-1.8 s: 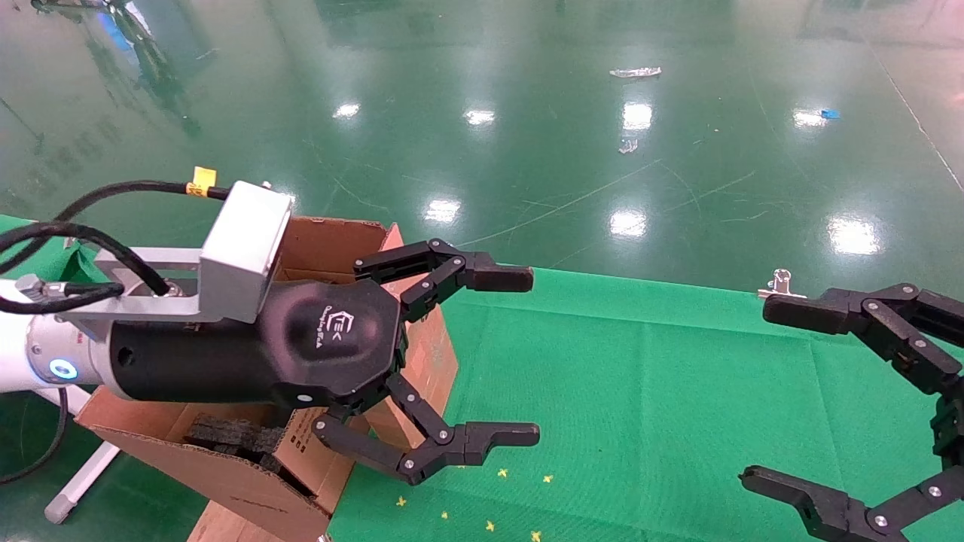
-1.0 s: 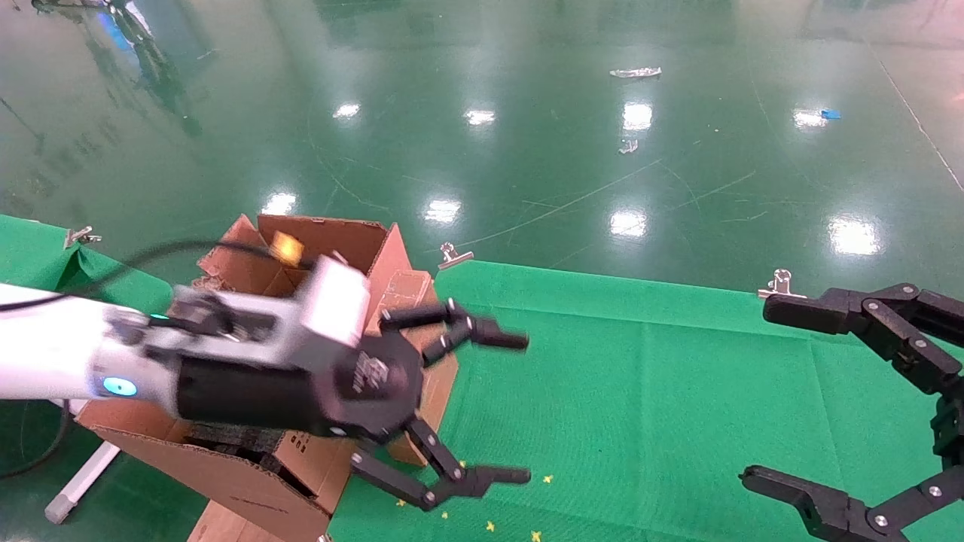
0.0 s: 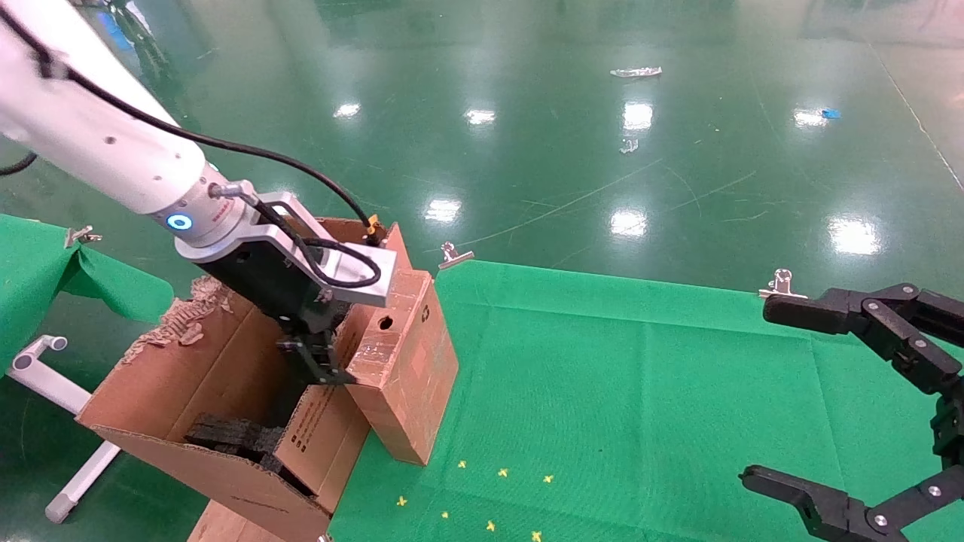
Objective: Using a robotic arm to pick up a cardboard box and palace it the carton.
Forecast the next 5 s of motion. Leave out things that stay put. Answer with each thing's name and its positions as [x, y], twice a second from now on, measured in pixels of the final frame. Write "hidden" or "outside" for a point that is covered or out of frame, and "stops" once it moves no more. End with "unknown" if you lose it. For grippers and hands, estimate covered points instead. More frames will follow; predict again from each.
small brown cardboard box: [401, 366] [401, 366] [401, 366] [401, 366] [401, 366] [399, 366] [398, 365] [403, 370] [434, 312] [327, 132] [206, 273]
robot's left gripper: [375, 343] [386, 348] [387, 346] [388, 330] [400, 322] [409, 339] [404, 338] [404, 348] [422, 315] [296, 150] [214, 259]
robot's right gripper: [962, 472] [962, 472] [962, 472] [962, 472] [962, 472] [962, 472] [960, 471] [941, 466] [918, 459] stops

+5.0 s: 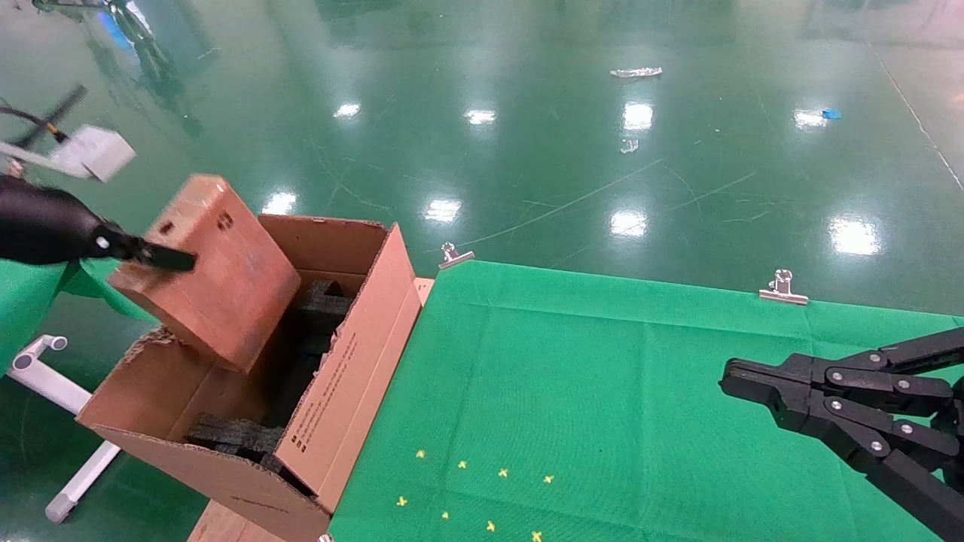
small brown cardboard box: [206, 273] [202, 325] [206, 339] [226, 360] [237, 370] [239, 367] [236, 366] [265, 387] stops
robot's left gripper: [214, 259] [199, 312] [197, 332] [229, 365] [251, 386] [251, 372] [241, 361] [240, 273] [277, 224] [393, 258] [465, 278]
robot's right gripper: [913, 457] [914, 457] [927, 461] [951, 469] [962, 472] stops

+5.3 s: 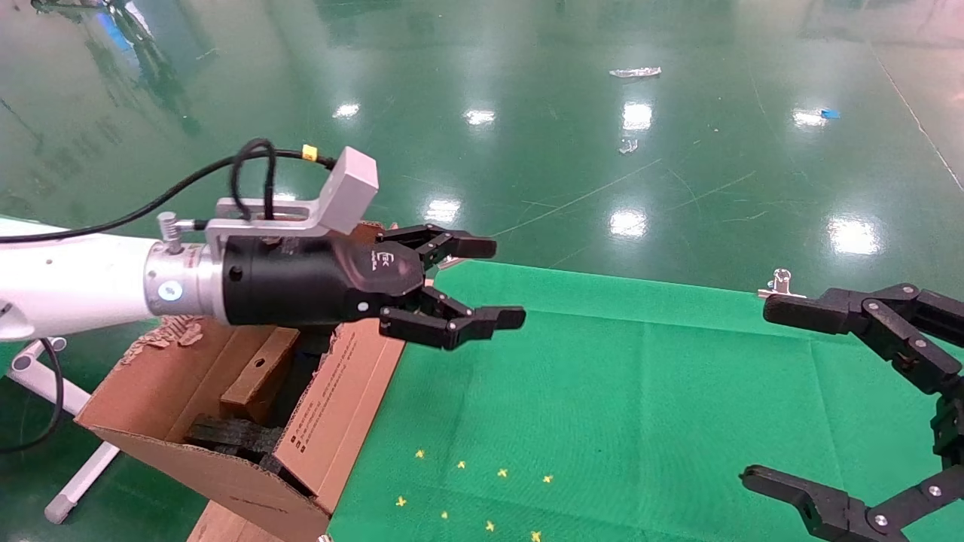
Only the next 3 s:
robot's left gripper: [489, 290] [491, 340] [481, 364] [484, 358] stops

